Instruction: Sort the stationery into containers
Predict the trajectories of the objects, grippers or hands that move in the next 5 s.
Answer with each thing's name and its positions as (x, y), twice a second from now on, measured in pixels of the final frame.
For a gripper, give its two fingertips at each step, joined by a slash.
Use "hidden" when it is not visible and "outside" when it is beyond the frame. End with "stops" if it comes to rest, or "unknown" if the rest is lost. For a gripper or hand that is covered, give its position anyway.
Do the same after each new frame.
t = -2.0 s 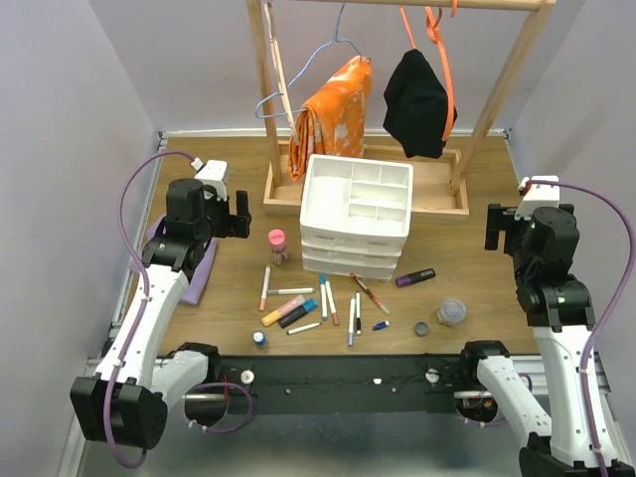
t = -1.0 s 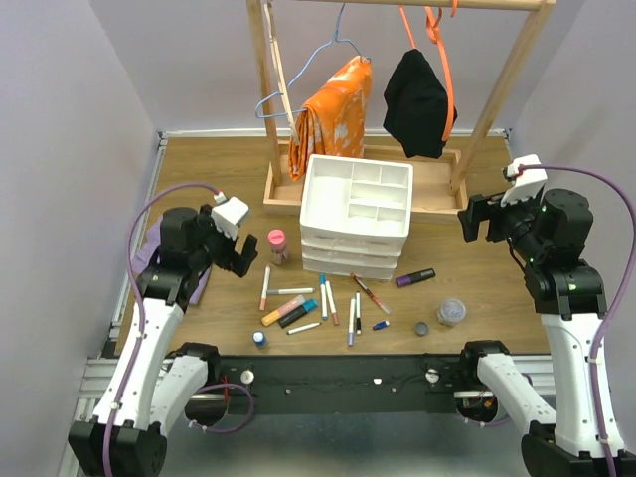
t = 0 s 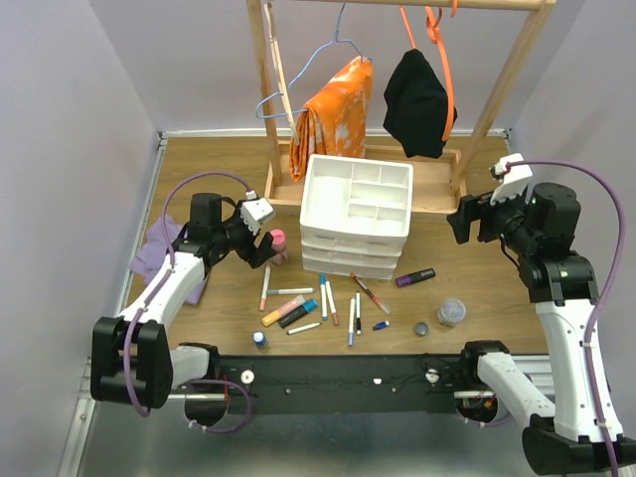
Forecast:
pink-capped clear bottle: (278, 246) (278, 246) (279, 246) (279, 244) (273, 213) (288, 165) (301, 158) (311, 162) (322, 166) stops
orange cloth on blue hanger: (332, 116) (332, 116) (332, 116) (332, 116) (332, 116) (332, 116) (334, 113) (337, 110) (339, 106) (340, 106) (337, 117)
robot's left gripper: (261, 230)/(276, 251) (265, 230)/(280, 250) (272, 230)/(285, 248) (277, 235)/(285, 246) (270, 214)/(278, 227) (280, 157)/(289, 173) (309, 146)/(318, 160) (321, 161)/(331, 175) (323, 157)/(333, 171) (319, 151)/(336, 170) (307, 137)/(330, 163)
robot's right gripper: (450, 215)/(484, 204) (448, 213)/(482, 203) (448, 215)/(482, 204) (448, 217)/(481, 207) (447, 219)/(480, 208) (446, 220)/(480, 209) (449, 224)/(483, 214) (449, 228)/(483, 218) (450, 229)/(484, 219) (450, 229)/(484, 219) (449, 237)/(483, 222)

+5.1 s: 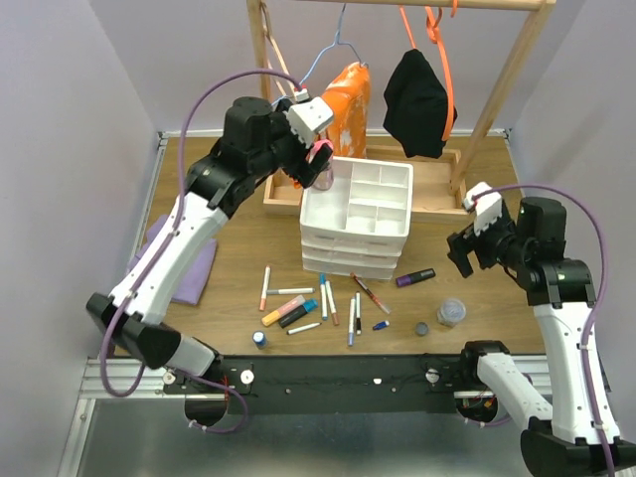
clear jar of paper clips: (451, 312) (451, 312) (451, 312) (451, 312) (451, 312) (455, 262) (460, 205) (390, 188) (350, 189) (330, 199) (328, 202)
robot's left gripper: (304, 135)/(328, 163) (292, 221)/(314, 246) (287, 210)/(310, 234) (287, 210)/(310, 233) (285, 208)/(309, 231) (280, 205)/(305, 226) (276, 200)/(302, 223) (270, 196)/(296, 219) (252, 196)/(281, 216) (252, 204)/(280, 222) (249, 205)/(278, 222)
robot's right gripper: (450, 253)/(478, 231) (457, 318)/(464, 288) (456, 324)/(457, 294) (453, 324)/(453, 296) (453, 324)/(452, 300) (457, 305)/(457, 283) (465, 227)/(473, 201) (400, 188)/(407, 163) (352, 200)/(360, 177) (330, 210)/(339, 189) (327, 208)/(336, 188)

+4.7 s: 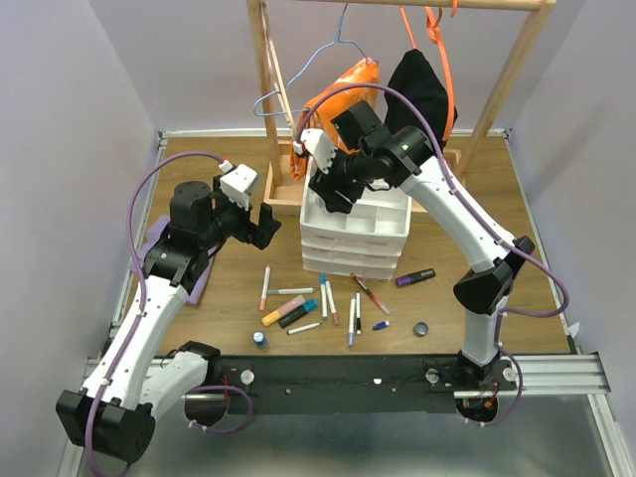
robot's left gripper: (250, 204)/(279, 222) (249, 204)/(278, 222) (247, 206)/(276, 223) (240, 228)/(265, 252) (234, 263)/(247, 295) (182, 235)/(216, 246) (158, 208)/(196, 209) (146, 212)/(186, 210) (142, 222)/(182, 217) stops
robot's right gripper: (328, 208)/(337, 187) (325, 209)/(336, 185) (330, 212)/(345, 184) (381, 256)/(389, 227) (363, 253)/(368, 225) (311, 283)/(307, 257) (273, 298)/(265, 275) (265, 338)/(251, 318) (268, 352)/(255, 335) (266, 352)/(255, 337) (261, 349)/(253, 338)

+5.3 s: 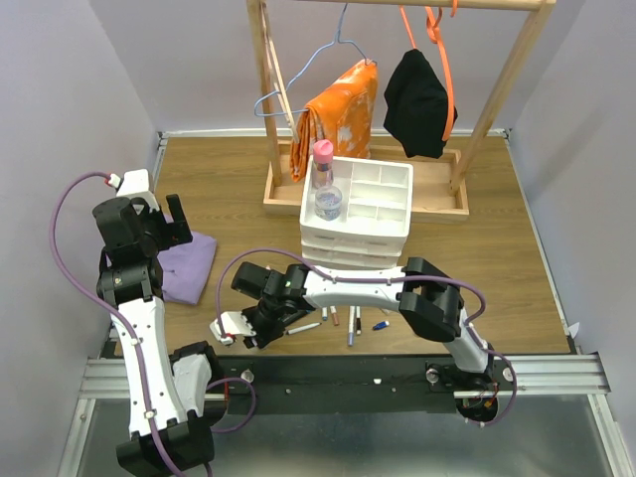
round grey cap: hidden hidden (421, 329) hidden hidden (421, 329) (420, 329) (417, 330) (411, 329) (404, 325) (403, 325)
robot's left gripper: (144, 227)/(182, 220) (153, 220)/(191, 215) (170, 211)/(206, 215) (177, 215)/(212, 222) (180, 215)/(215, 223) (184, 221)/(218, 227) (185, 222)/(218, 228) (184, 222)/(218, 229) (184, 227)/(219, 234) (184, 233)/(219, 239) (185, 234)/(220, 240)
robot's right gripper: (259, 347)/(254, 339) (294, 312)/(290, 301) (386, 300)/(385, 289) (418, 330)/(416, 319) (422, 331)/(419, 321) (419, 327)/(416, 316) (419, 327)/(415, 317) (418, 331)/(414, 321) (407, 327)/(403, 318) (390, 321)/(386, 311) (398, 316)/(395, 306)

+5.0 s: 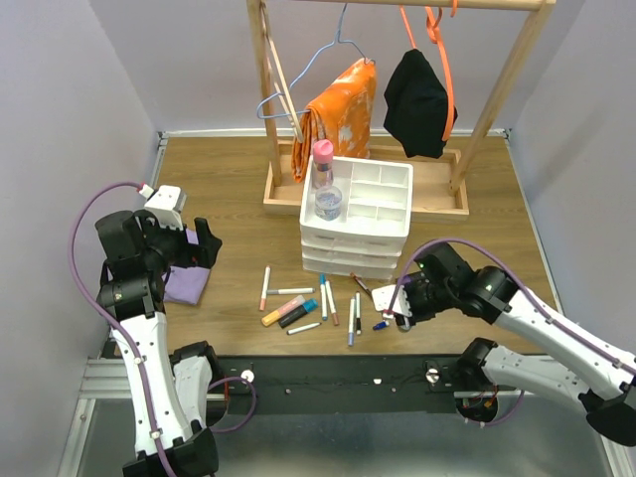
short blue and grey cylinder: (403, 321) hidden hidden hidden hidden hidden hidden (372, 291) (348, 233) (349, 223) (353, 219)
round grey cap: (403, 325) (404, 325) (404, 325) hidden hidden hidden hidden (371, 294) (346, 235) (348, 227) (353, 225)
small blue pen cap: (381, 325) (381, 325) (381, 325) (376, 324) (371, 324) (365, 323) (362, 323) stops
robot's right gripper: (397, 315)/(394, 304) (404, 321)/(401, 311) (404, 325)/(401, 315) (398, 327)/(394, 318) (380, 323)/(377, 314) (373, 324)/(370, 314) (370, 323)/(368, 313) (381, 302)/(377, 291) (346, 232)/(347, 220) (347, 216)/(350, 205) (354, 214)/(357, 204)

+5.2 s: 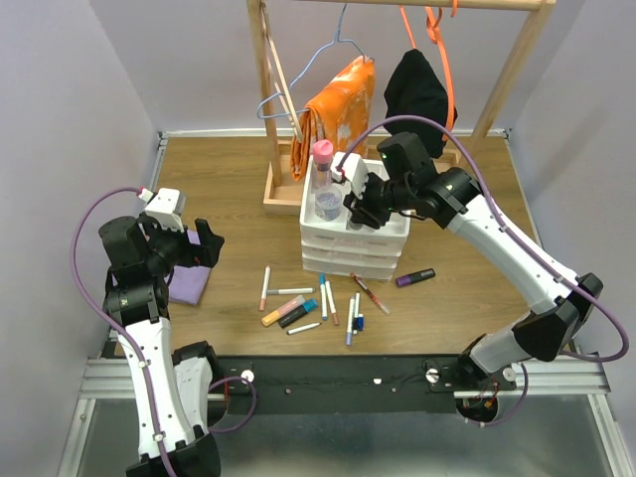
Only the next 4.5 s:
purple and black highlighter: (415, 277) (415, 277) (415, 277) (415, 277) (415, 277) (415, 277) (417, 283) (423, 254) (408, 175) (383, 176)
robot's left gripper: (188, 231)/(222, 237) (188, 230)/(222, 236) (186, 229)/(221, 236) (185, 238)/(220, 246) (178, 238)/(215, 246) (171, 239)/(208, 245) (168, 238)/(205, 242) (173, 230)/(209, 236) (176, 219)/(210, 224) (178, 223)/(212, 228)
robot's right gripper: (352, 218)/(355, 208) (373, 221)/(379, 200) (431, 294)/(427, 277) (438, 276)/(435, 262) (429, 284)/(424, 270) (426, 283)/(422, 270) (425, 283)/(423, 279) (437, 262)/(436, 257) (424, 177)/(426, 170) (387, 186)/(388, 181)

